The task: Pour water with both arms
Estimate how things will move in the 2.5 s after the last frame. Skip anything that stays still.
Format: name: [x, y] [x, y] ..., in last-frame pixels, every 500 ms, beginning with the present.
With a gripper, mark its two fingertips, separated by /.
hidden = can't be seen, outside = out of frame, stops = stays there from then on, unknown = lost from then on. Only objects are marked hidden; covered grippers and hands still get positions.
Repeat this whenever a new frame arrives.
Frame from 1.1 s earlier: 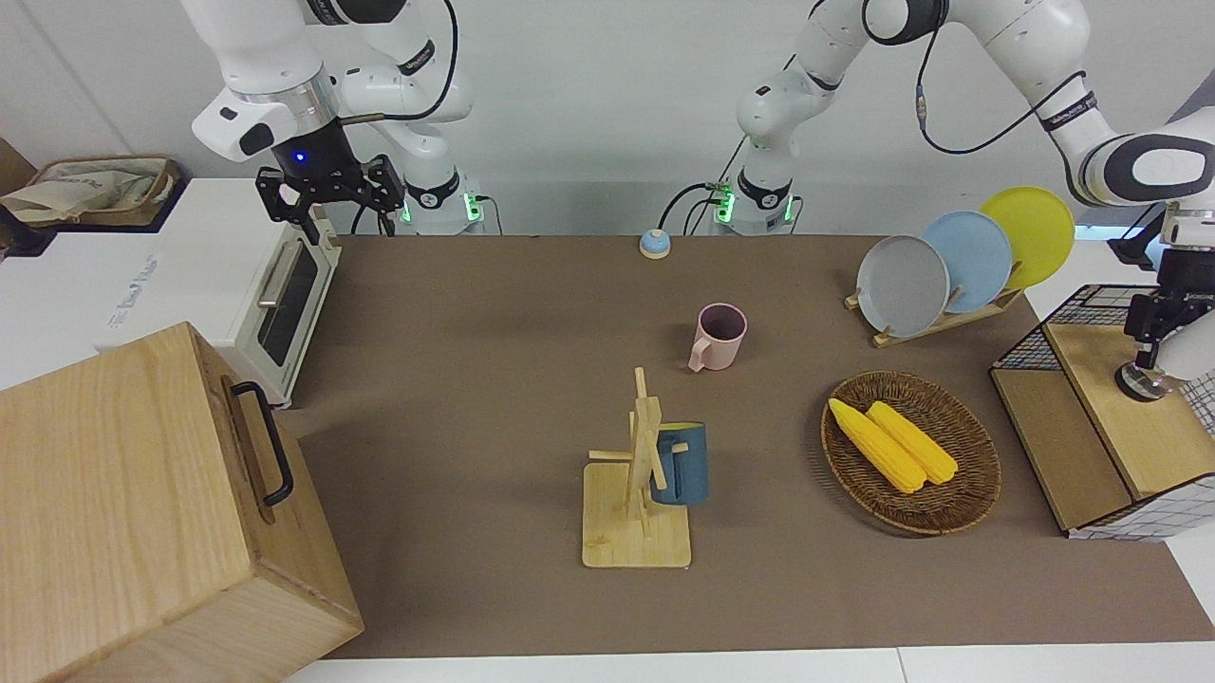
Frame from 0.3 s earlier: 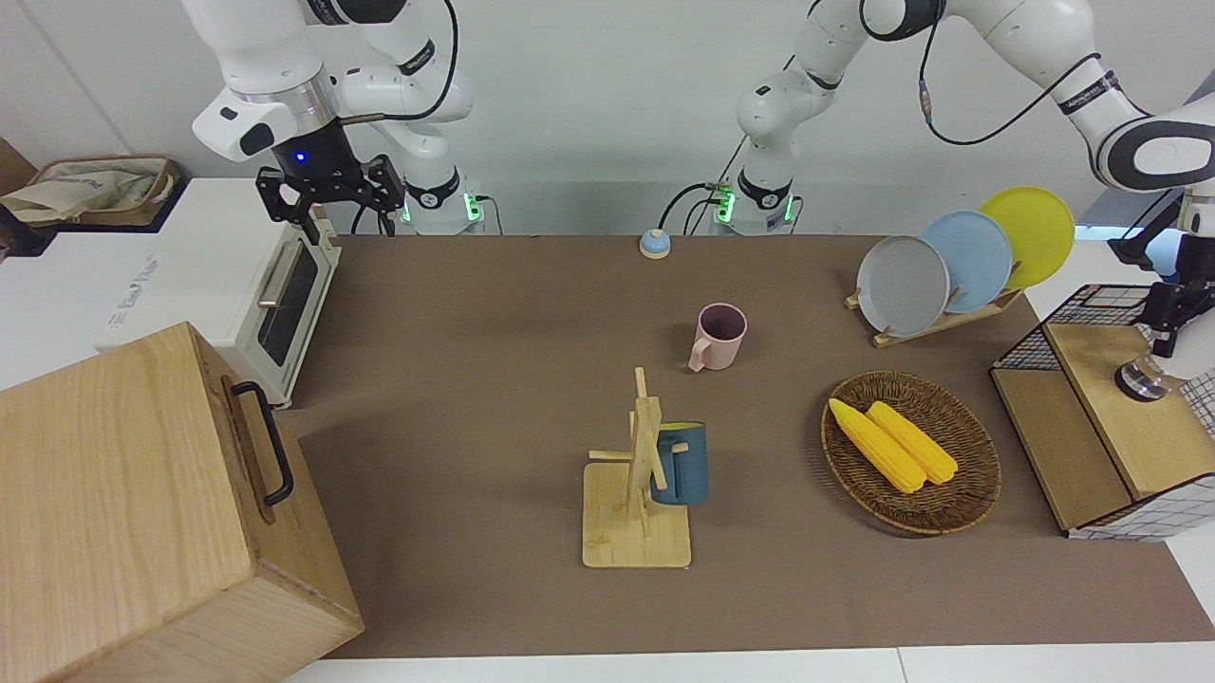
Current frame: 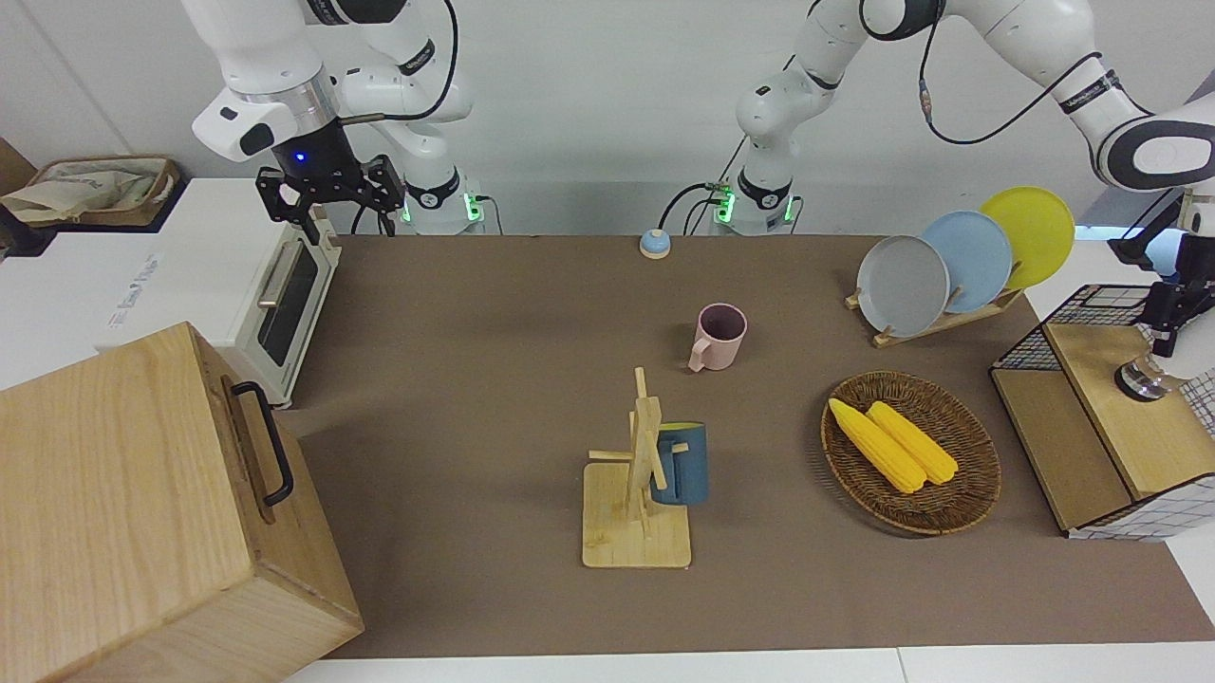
right gripper: [1160, 355]/[1183, 336] [1146, 332]/[1193, 317] [1104, 307]/[1162, 297] [1049, 280]/[1110, 276] [1005, 266]/[1068, 264] [952, 262]/[1015, 261]

